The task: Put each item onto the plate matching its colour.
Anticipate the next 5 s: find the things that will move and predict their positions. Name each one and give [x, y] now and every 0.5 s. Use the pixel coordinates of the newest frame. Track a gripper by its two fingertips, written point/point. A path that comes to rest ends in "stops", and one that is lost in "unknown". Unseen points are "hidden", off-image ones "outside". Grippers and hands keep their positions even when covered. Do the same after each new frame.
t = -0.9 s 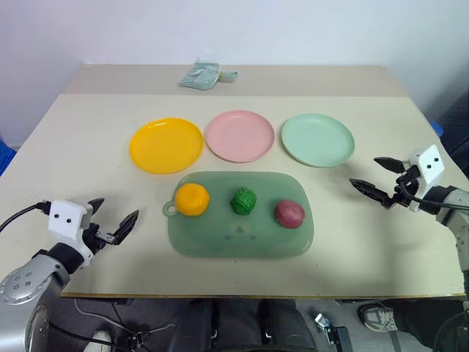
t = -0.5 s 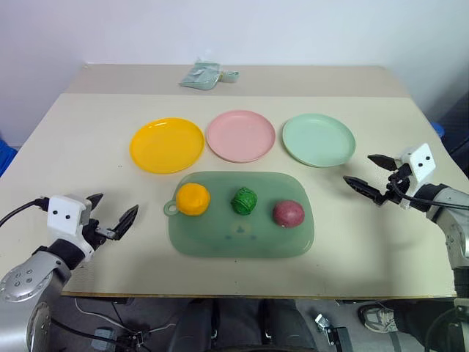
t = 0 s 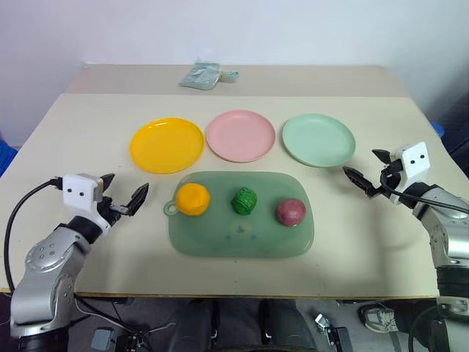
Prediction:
yellow-orange fruit: [193, 199] [193, 199] [178, 175] [164, 152] [156, 141] [157, 143] stops
green toy cabbage: [244, 201] [244, 201] [244, 201] [244, 201] [244, 201] [244, 201] [244, 201] [243, 201] [243, 200] [284, 167] [320, 144]
left gripper: [115, 174]/[148, 183] [160, 172]/[184, 191] [156, 157]/[179, 172] [151, 142]/[173, 152] [156, 138]/[177, 146] [193, 154]/[211, 172] [230, 171]/[245, 199] [207, 179]/[223, 208] [192, 193]/[208, 223] [194, 190]/[211, 221] [200, 190]/[218, 220]
right gripper: [372, 150]/[342, 166] [344, 152]/[322, 177] [336, 156]/[315, 183] [327, 161]/[308, 189] [309, 164]/[291, 195] [308, 166]/[289, 196] [307, 167]/[287, 197] [266, 180]/[254, 207] [247, 188]/[238, 206] [281, 156]/[273, 173] [309, 132]/[295, 154]

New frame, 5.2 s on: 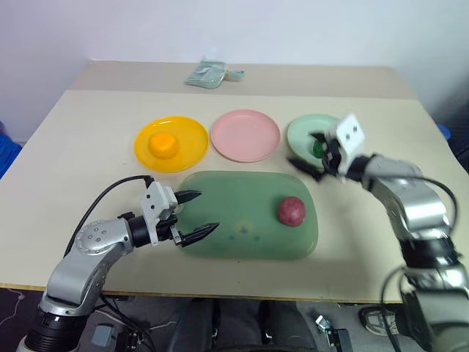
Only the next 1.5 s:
dark red round fruit: [291, 211] [293, 201] [273, 167] [247, 142]
left gripper: [202, 193]/[220, 224] [204, 187]/[221, 218] [188, 183]/[207, 211] [156, 177]/[184, 195]
right gripper: [309, 133]/[287, 158] [293, 188]/[283, 216] [274, 158]/[260, 175] [243, 133]/[230, 144]

